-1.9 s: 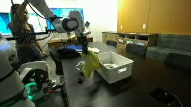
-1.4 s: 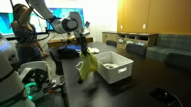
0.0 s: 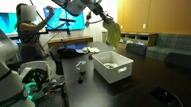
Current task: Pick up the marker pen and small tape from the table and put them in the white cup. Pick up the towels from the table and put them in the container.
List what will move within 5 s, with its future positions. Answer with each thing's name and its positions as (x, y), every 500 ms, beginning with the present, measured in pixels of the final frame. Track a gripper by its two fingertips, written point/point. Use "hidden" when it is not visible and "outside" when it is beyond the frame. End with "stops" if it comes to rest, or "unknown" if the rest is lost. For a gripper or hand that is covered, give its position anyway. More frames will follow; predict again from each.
yellow towel: (113, 33) (107, 41) (106, 65) stops
gripper: (109, 24)/(109, 23) (105, 31)/(105, 30) (99, 32)/(97, 32) (99, 31)/(95, 33) (107, 43)/(102, 42) (99, 57)/(96, 54) (91, 65)/(88, 61) (89, 70)/(87, 65) (89, 72)/(87, 67) (87, 74)/(84, 68) (82, 84)/(80, 77)

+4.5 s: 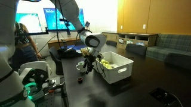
gripper: (87, 74)/(84, 68) (82, 84)/(79, 78) (82, 84)/(80, 78) (82, 86)/(80, 79) (82, 86)/(80, 79) (80, 82)/(79, 79) (80, 82)/(80, 81) (80, 82)/(79, 81) (78, 81)/(76, 77) (81, 80)/(79, 72) (82, 80)/(80, 72)

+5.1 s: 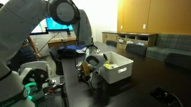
small black tape roll: (80, 78) (80, 79) (81, 80) (82, 81) (84, 81) (83, 82) (78, 79) (77, 73) (78, 64) (81, 56) (86, 54)
gripper: (82, 80)/(80, 72) (82, 82)/(79, 74) (79, 82)/(77, 77) (79, 80)/(78, 79) (81, 78)/(81, 78) (82, 80)/(82, 80) (80, 79)/(80, 79) (76, 74)/(76, 74) (79, 66)/(79, 66) (82, 59)/(82, 59) (86, 57)/(86, 57)

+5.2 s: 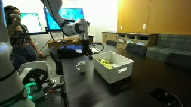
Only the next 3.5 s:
small black tape roll: (88, 54) (86, 57) (84, 58) (83, 59) (83, 59) (82, 63) hidden hidden
gripper: (88, 57)/(88, 57) (86, 61)/(86, 61) (83, 63)/(83, 63) (83, 62)/(83, 62) (83, 62)/(83, 62) (84, 63)/(80, 63) (85, 63)/(78, 61) (76, 62)/(71, 59)

